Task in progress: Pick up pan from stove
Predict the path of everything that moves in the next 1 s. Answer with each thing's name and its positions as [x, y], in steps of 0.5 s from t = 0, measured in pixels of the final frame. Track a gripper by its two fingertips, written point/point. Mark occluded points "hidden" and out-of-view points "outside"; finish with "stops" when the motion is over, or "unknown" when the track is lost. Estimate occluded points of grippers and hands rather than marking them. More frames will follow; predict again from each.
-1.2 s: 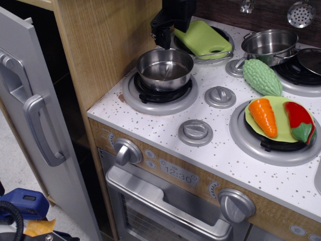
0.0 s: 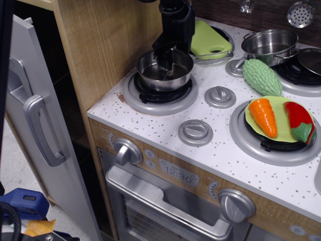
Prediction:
small steel pan with wire handle: [168, 69] [163, 70] [161, 66]
black robot gripper: [168, 69]/[185, 54] [168, 70]/[179, 61] [173, 60]/[179, 56]

